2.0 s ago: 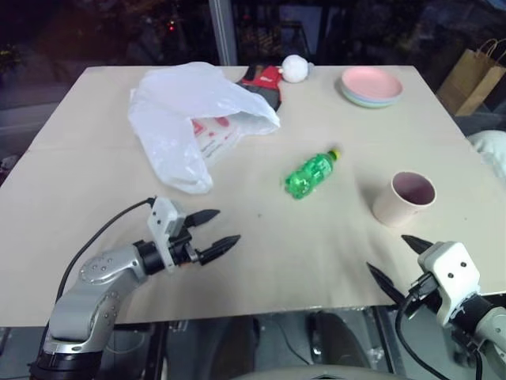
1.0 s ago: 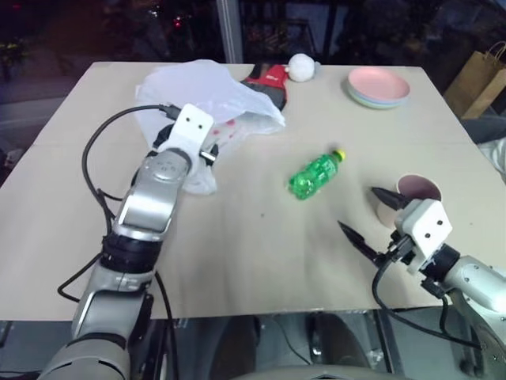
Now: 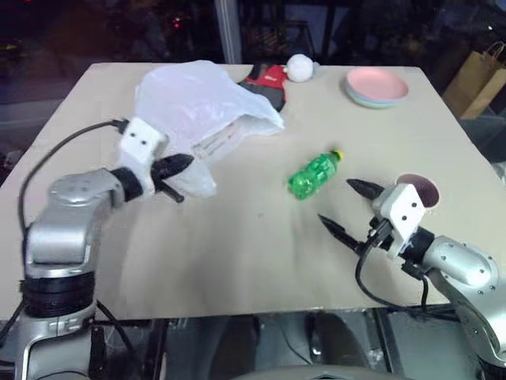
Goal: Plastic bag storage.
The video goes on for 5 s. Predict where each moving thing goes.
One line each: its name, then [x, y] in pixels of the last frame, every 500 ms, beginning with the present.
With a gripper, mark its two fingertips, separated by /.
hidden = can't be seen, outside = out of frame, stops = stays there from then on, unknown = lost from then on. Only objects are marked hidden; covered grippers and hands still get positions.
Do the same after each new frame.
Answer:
white plastic bag: [200, 120] [199, 120] [197, 120] [205, 120] [213, 120] [217, 120] [218, 120] [213, 122] [216, 117] [227, 120] [232, 127]
green plastic bottle: [314, 174] [314, 174] [314, 174] [314, 174] [314, 174] [312, 174] [317, 178] [315, 183] [306, 193] [285, 178] [268, 151]
left gripper: [194, 157]/[194, 160] [200, 142]/[204, 147] [213, 131]/[221, 138] [223, 124]/[227, 129] [232, 116]/[233, 120] [237, 114]/[237, 117] [237, 113]/[237, 116] [237, 116]/[237, 119] [245, 108]/[245, 111] [263, 111]/[263, 114] [269, 110]/[269, 113]
right gripper: [317, 214]/[346, 180] [311, 210]/[340, 177] [307, 206]/[336, 173] [304, 195]/[331, 167] [301, 184]/[326, 161] [304, 170]/[326, 160] [312, 163]/[332, 167] [305, 169]/[324, 169] [287, 180]/[306, 174] [268, 164]/[287, 157] [259, 137]/[277, 130]

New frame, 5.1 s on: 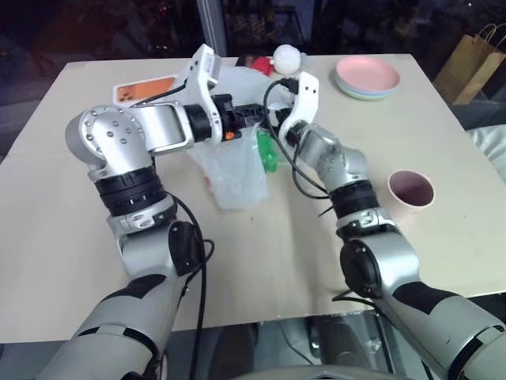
white plastic bag: [233, 128] [235, 128] [234, 130] [245, 133] [268, 146] [264, 152] [270, 152] [273, 150] stops
green plastic bottle: [264, 146] [265, 145] [263, 145] [258, 147] [237, 154] hidden hidden hidden hidden hidden hidden
pink mug: [402, 198] [403, 197] [401, 195] [402, 196] [402, 196] [402, 196] [402, 196] [401, 195] [397, 191] [368, 186] hidden
left gripper: [270, 109]/[270, 112] [267, 110]/[267, 113] [256, 112]/[256, 115] [251, 98]/[251, 101] [264, 96]/[267, 105] [262, 140]/[280, 162] [259, 152]/[271, 168] [274, 135]/[275, 138] [271, 137]/[272, 140] [274, 136]/[274, 139] [272, 126]/[272, 129]
right gripper: [257, 131]/[275, 124] [275, 131]/[289, 126] [293, 132]/[301, 128] [320, 118]/[325, 115] [353, 118]/[361, 113] [336, 149]/[358, 134] [369, 169]/[402, 153] [408, 211]/[439, 197] [395, 203]/[415, 192] [361, 194]/[372, 188] [302, 165]/[313, 157]

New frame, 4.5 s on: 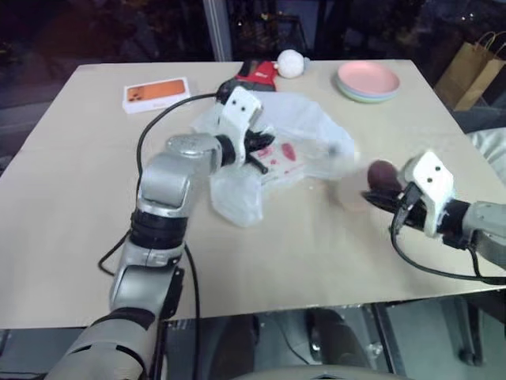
white plastic bag: [271, 151] [274, 149] [276, 148] [276, 148] [274, 148] [265, 146] [257, 148] [260, 149] [261, 151] [262, 140] [278, 94]
green plastic bottle: hidden hidden hidden hidden hidden [241, 150] [240, 152] [244, 150] hidden [241, 148] [251, 141]
pink mug: [368, 186] hidden hidden [273, 139] [272, 139] [270, 139] [271, 139] [273, 139] [272, 141] [272, 135] hidden
left gripper: [274, 136]/[274, 139] [272, 126]/[272, 129] [270, 118]/[270, 121] [270, 118]/[270, 122] [263, 122]/[267, 126] [236, 150]/[245, 159] [213, 208]/[219, 219] [237, 224]/[246, 231] [239, 222]/[240, 225] [244, 164]/[246, 167] [194, 40]/[197, 41]
right gripper: [361, 194]/[372, 188] [302, 165]/[313, 157] [259, 147]/[273, 134] [294, 156]/[321, 136] [337, 151]/[357, 140] [347, 150]/[352, 146] [345, 150]/[349, 148] [346, 154]/[350, 152] [347, 159]/[351, 156] [348, 143]/[352, 140] [390, 44]/[394, 43]

